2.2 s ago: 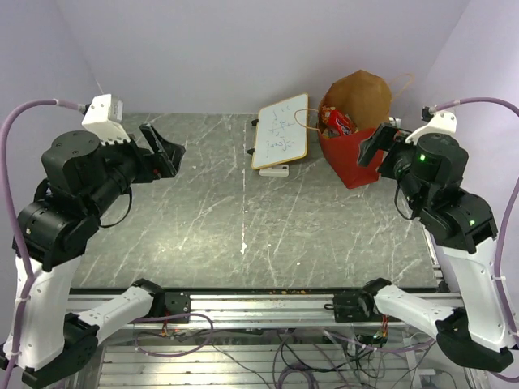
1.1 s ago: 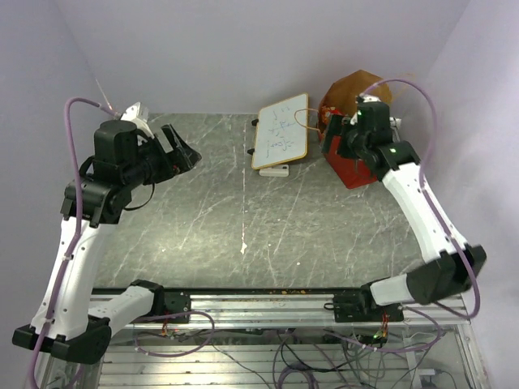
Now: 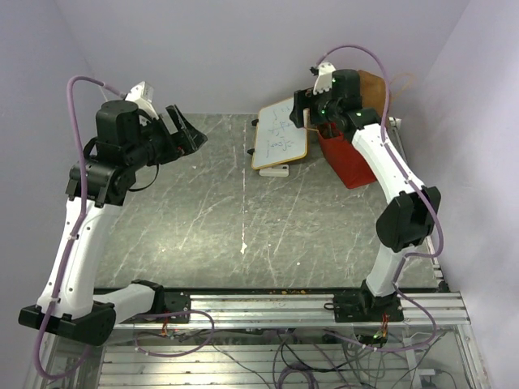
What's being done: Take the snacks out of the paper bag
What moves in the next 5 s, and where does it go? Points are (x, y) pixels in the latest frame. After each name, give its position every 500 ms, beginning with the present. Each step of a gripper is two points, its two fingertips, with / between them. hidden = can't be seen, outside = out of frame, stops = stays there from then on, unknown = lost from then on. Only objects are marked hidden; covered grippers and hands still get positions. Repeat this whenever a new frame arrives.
red paper bag: (354, 128) (354, 128) (352, 132) (348, 142) (343, 161) (341, 182) stops
red cookie packet: (339, 124) hidden hidden (339, 147) (338, 172) (329, 201) (325, 197) stops
robot's left gripper: (180, 146)/(205, 136) (181, 149)/(205, 138) (181, 149)/(204, 136) (185, 160)/(206, 146) (193, 170)/(213, 157) (196, 182)/(215, 169) (203, 180)/(219, 166) (255, 191)/(272, 179) (291, 194)/(312, 187) (295, 201)/(308, 196) (306, 206)/(309, 205)
robot's right gripper: (290, 117)/(313, 110) (289, 124)/(301, 120) (316, 133)/(316, 133) (337, 160)/(338, 160) (339, 186)/(340, 186) (292, 207)/(293, 206) (286, 182)/(310, 176) (336, 150)/(373, 148) (375, 132)/(402, 140) (369, 125)/(378, 128) (372, 127)/(373, 127)

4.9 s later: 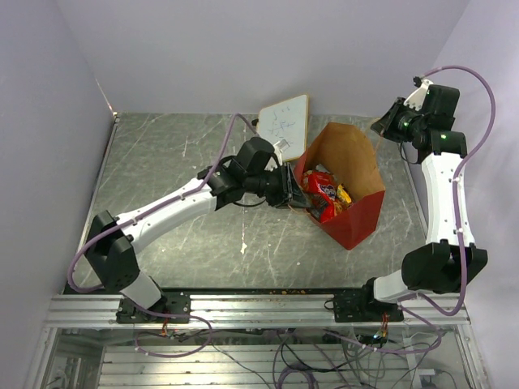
red paper bag: (341, 185) (314, 190) (277, 198) (211, 183) (183, 181) (167, 183) (186, 198) (189, 203) (188, 203) (188, 203) (185, 200)
red cookie packet: (324, 196) (300, 197) (268, 198) (206, 178) (180, 174) (166, 178) (194, 208) (206, 217) (206, 218) (206, 218) (197, 212)
yellow M&M's packet: (343, 196) (318, 202) (285, 212) (214, 201) (185, 198) (165, 197) hidden hidden hidden hidden hidden
robot's left gripper: (306, 206)/(310, 205) (299, 201)/(299, 201) (242, 174)/(242, 174) (176, 131)/(176, 131) (132, 130)/(132, 130) (149, 131)/(149, 131) (175, 142)/(175, 142) (180, 143)/(180, 143) (180, 146)/(180, 146) (181, 147)/(181, 147) (178, 155)/(178, 155)
robot's right gripper: (372, 126)/(373, 127) (373, 135)/(373, 135) (332, 156)/(332, 156) (240, 173)/(240, 173) (188, 173)/(189, 173) (209, 214)/(209, 214) (243, 223)/(260, 216) (230, 209)/(248, 209) (209, 225)/(226, 232) (207, 224)/(224, 234) (207, 216)/(209, 217)

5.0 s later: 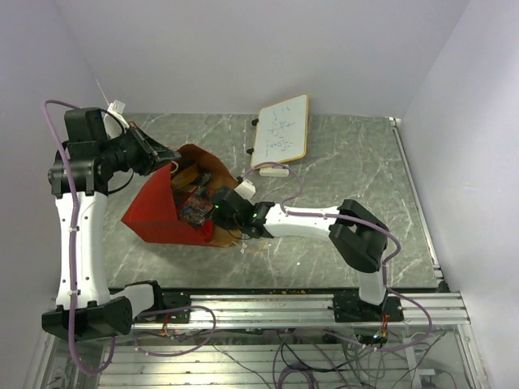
red paper bag: (185, 200) (184, 200) (186, 201) (183, 201) (182, 199) (181, 197) (182, 202) (186, 210) stops
red cookie packet: (198, 212) (187, 204) (187, 194) (190, 190) (282, 181) (337, 253) (324, 236) (319, 219) stops
robot's left gripper: (178, 154)/(178, 154) (168, 163)/(168, 163) (164, 160)/(164, 160) (164, 156)/(164, 156) (165, 158)/(165, 158) (165, 155)/(165, 155) (172, 155)/(172, 155) (185, 180)/(185, 180) (191, 186)/(191, 186) (193, 195)/(193, 195) (190, 200)/(190, 200)
robot's right gripper: (207, 216)/(210, 218) (196, 198)/(196, 198) (193, 173)/(194, 173) (197, 167)/(198, 167) (295, 163)/(296, 163) (350, 231)/(351, 231) (332, 205)/(333, 206) (308, 183)/(323, 192) (281, 215)/(296, 215) (223, 236)/(226, 215) (204, 236)/(199, 219)

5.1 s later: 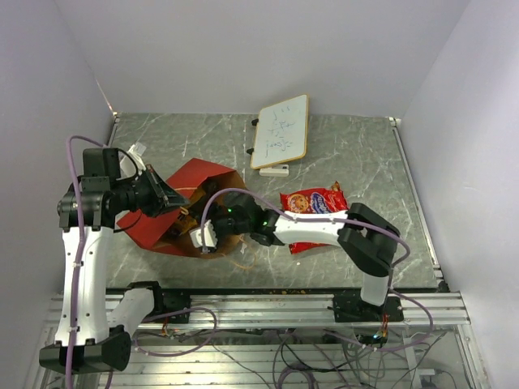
yellow M&M's packet: (184, 224) hidden hidden hidden (197, 229) (223, 226) (264, 200) (328, 166) hidden hidden hidden
robot's left gripper: (189, 201)/(189, 201) (187, 204)/(187, 204) (184, 210)/(184, 210) (182, 209)/(182, 209) (182, 202)/(182, 202) (184, 197)/(184, 197) (182, 195)/(182, 195) (179, 191)/(179, 191) (180, 192)/(180, 192) (181, 193)/(181, 193) (183, 200)/(183, 200)
robot's right gripper: (198, 234)/(192, 217) (196, 237)/(188, 222) (190, 224)/(188, 218) (190, 219)/(190, 218) (198, 212)/(198, 211) (226, 214)/(226, 213) (276, 186)/(276, 186) (340, 162)/(341, 162) (383, 179)/(384, 179) (372, 187)/(372, 187) (356, 193)/(360, 193)

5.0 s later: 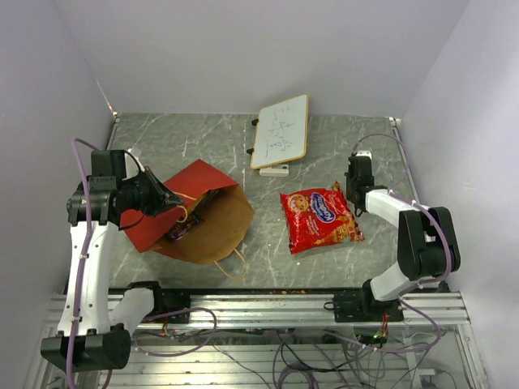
purple-brown M&M's packet: (184, 227) (184, 227) (183, 227) (182, 228) (182, 229) (181, 230) hidden hidden hidden (206, 224) (239, 217)
robot's left gripper: (183, 200)/(183, 200) (184, 203)/(184, 203) (184, 202)/(184, 202) (179, 205)/(179, 205) (182, 206)/(182, 206) (182, 203)/(182, 203) (183, 201)/(183, 201) (183, 201)/(183, 201) (182, 202)/(182, 202) (183, 192)/(183, 192) (185, 182)/(185, 182)
robot's right gripper: (356, 193)/(360, 193) (339, 179)/(355, 179) (257, 198)/(268, 180) (205, 255)/(199, 234) (202, 242)/(196, 224) (193, 234)/(188, 216) (187, 235)/(180, 218) (185, 233)/(183, 227) (184, 227)/(184, 226) (206, 223)/(206, 222) (253, 213)/(253, 212)

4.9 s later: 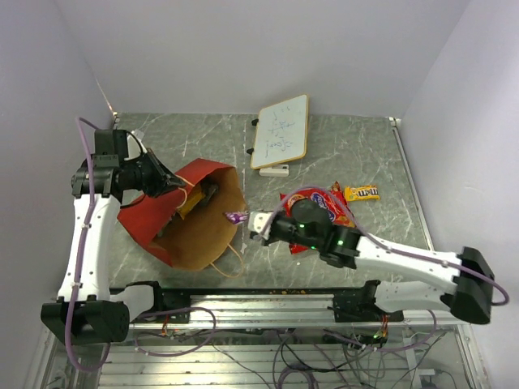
purple-brown M&M's packet: (239, 217) hidden hidden (371, 207) (367, 208) (366, 205) stops
robot's right gripper: (247, 217)/(247, 216) (313, 164)/(313, 164) (380, 171)/(381, 171) (377, 204)/(377, 205) (368, 203)/(369, 212) (357, 169)/(365, 188) (243, 220)/(253, 197) (201, 234)/(197, 209) (191, 224)/(183, 203) (190, 216)/(181, 196) (184, 211)/(176, 194)

